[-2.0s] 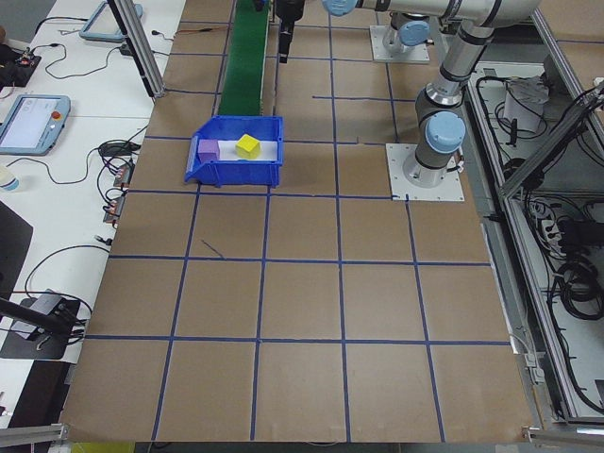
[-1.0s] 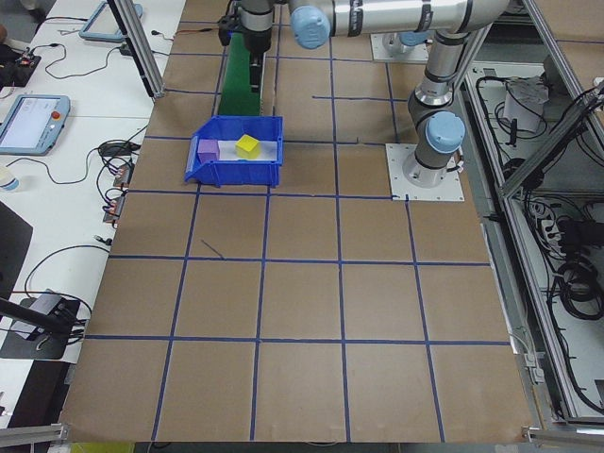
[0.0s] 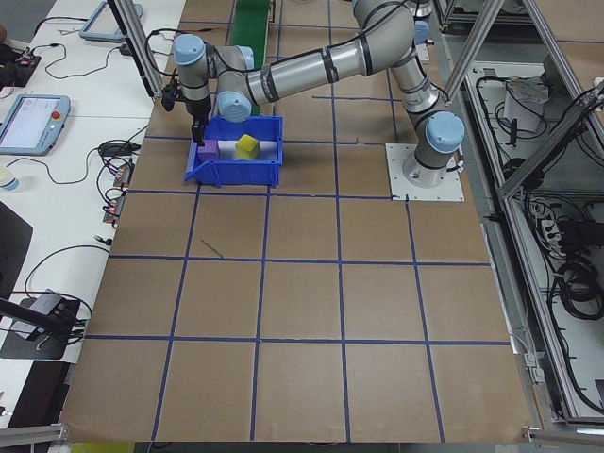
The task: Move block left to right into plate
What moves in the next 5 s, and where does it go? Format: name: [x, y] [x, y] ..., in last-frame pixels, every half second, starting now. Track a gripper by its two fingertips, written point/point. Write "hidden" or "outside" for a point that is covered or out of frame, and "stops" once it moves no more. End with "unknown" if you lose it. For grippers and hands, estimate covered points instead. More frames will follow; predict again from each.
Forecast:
purple block: [209, 151] [209, 151] [210, 145] [215, 126] [219, 107] [224, 92] [227, 89] [230, 87] hidden hidden hidden
robot's left gripper: [200, 149]/[204, 129] [200, 159]/[204, 140] [205, 162]/[207, 148] [206, 159]/[208, 145] [208, 125]/[211, 111] [226, 98]/[228, 85] [236, 100]/[241, 84] [236, 82]/[241, 65] [230, 106]/[234, 86] [231, 125]/[246, 108] [239, 141]/[255, 124]

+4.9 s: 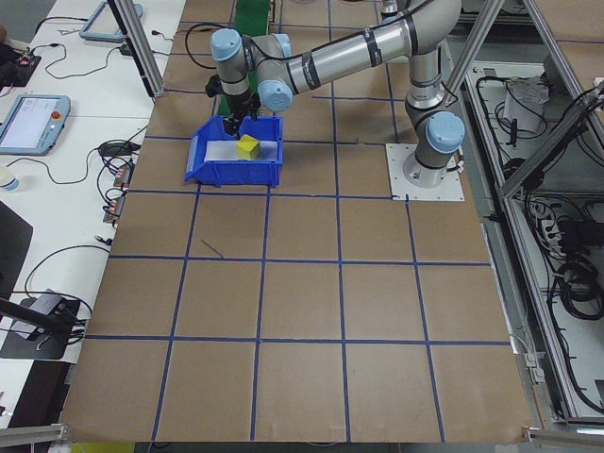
purple block: hidden hidden hidden [237, 54] hidden hidden hidden [241, 34] [241, 29] [241, 24] [242, 19]
yellow block: [247, 147] [244, 144] [240, 141] [237, 124] [237, 95] [238, 96] [239, 96] [240, 89] [240, 84] [241, 78] [242, 73]
robot's left gripper: [237, 137]/[253, 120] [241, 154]/[254, 139] [243, 155]/[250, 146] [237, 129]/[242, 119] [237, 100]/[241, 91] [236, 100]/[243, 85] [236, 96]/[244, 80] [258, 67]/[265, 51] [283, 55]/[290, 38] [290, 59]/[295, 40] [293, 62]/[296, 43]
robot's right gripper: outside outside [241, 1]/outside [241, 1]/outside [241, 2]/outside [241, 2]/outside [241, 3]/[246, 1] [242, 3]/[246, 1] [242, 4]/[247, 2] stops

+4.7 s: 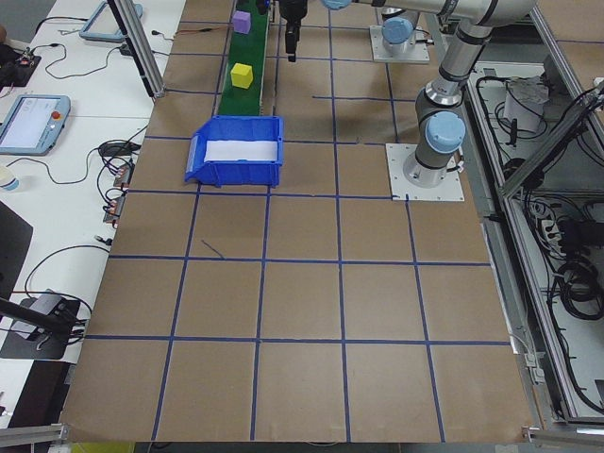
purple block: [242, 22] [243, 17] [244, 13] [244, 9] hidden hidden hidden hidden hidden hidden hidden
yellow block: [242, 76] [242, 70] [243, 65] [244, 59] [245, 53] [245, 48] [246, 43] [247, 38] [248, 33] [248, 29] [249, 24]
robot's right gripper: [240, 6]/[246, 4] [241, 11]/[247, 8] [243, 17]/[246, 13] [248, 6]/[249, 4] outside outside outside outside outside outside [233, 3]/[245, 2]

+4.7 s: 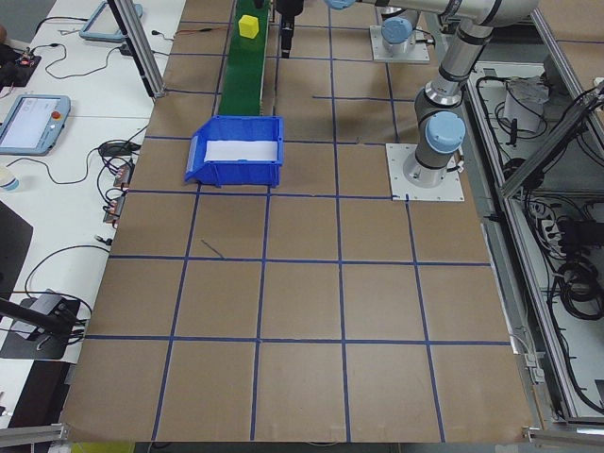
yellow block: [248, 26] [249, 22] [250, 18] [250, 14] hidden hidden hidden hidden hidden hidden hidden
robot's right gripper: outside [234, 6]/[246, 4] [237, 11]/[248, 8] [246, 20]/[251, 17] [253, 12]/[255, 9] outside outside outside outside outside outside

